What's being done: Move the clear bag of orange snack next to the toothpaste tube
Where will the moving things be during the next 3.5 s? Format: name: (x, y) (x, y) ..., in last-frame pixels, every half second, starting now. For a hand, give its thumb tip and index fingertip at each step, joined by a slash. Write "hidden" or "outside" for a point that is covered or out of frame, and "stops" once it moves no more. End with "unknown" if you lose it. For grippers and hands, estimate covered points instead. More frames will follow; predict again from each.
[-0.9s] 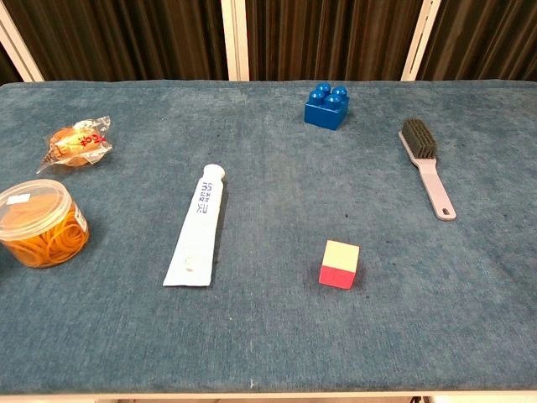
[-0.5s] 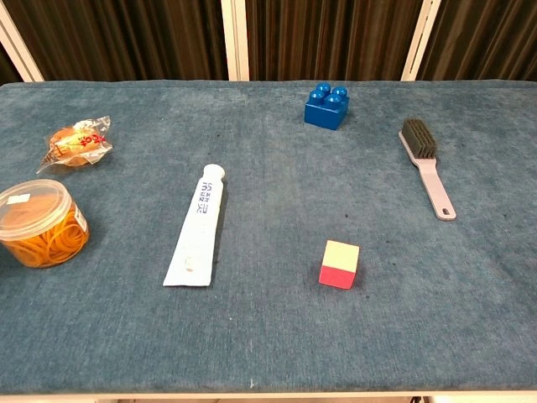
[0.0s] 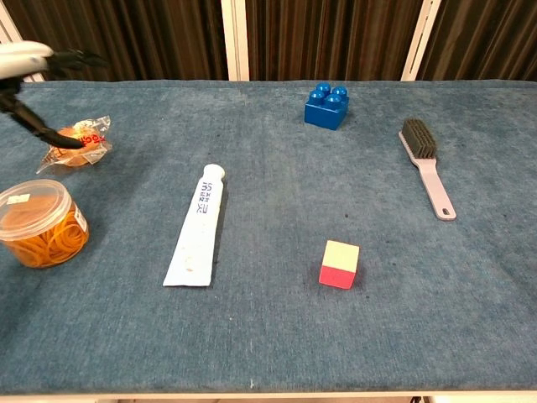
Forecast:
clear bag of orange snack: (76, 144) (72, 145) (52, 148) (131, 113) (216, 130) (239, 148) stops
white and black robot hand: (82, 145)/(105, 64) (103, 160)/(119, 111) (84, 139)/(90, 116) (156, 97)/(162, 79) (242, 108)/(247, 92) (263, 142)/(280, 86) (265, 147)/(298, 57) outside

